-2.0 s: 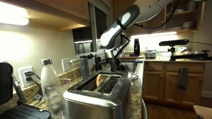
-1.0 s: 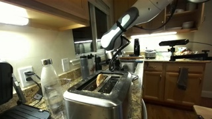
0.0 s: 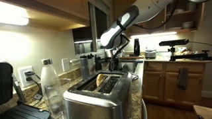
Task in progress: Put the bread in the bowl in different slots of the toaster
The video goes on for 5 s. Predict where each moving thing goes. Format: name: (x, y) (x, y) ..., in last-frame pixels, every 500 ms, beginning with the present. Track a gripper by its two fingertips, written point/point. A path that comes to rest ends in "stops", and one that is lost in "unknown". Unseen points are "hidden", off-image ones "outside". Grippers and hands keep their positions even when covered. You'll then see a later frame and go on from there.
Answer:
slice of bread: hidden hidden hidden hidden hidden (122, 66) (120, 57) (122, 52) (125, 49) (122, 49) (118, 51)
gripper: (120, 80)/(119, 80) (119, 79)/(118, 79) (118, 78)/(117, 78) (120, 76)/(119, 76) (122, 73)/(121, 73) (120, 61)/(119, 61) (118, 50)/(117, 50) (120, 45)/(118, 45) (124, 43)/(122, 42) (119, 42)/(117, 41) (116, 43)/(113, 42)

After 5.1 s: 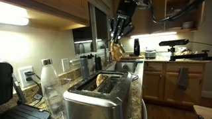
slice of bread: (117, 51) (115, 51) (115, 56) (114, 58) (114, 61) (113, 64) (112, 69) (111, 73) (109, 75) (109, 78) (110, 83)
gripper: (115, 43)/(113, 42) (113, 43)/(111, 42) (114, 48)/(111, 47) (114, 50)/(111, 49) (112, 51)/(109, 50) (112, 55)/(109, 53) (111, 60)/(108, 59) (109, 63)/(106, 62) (108, 66)/(105, 64) (109, 67)/(103, 65) (113, 66)/(99, 60)

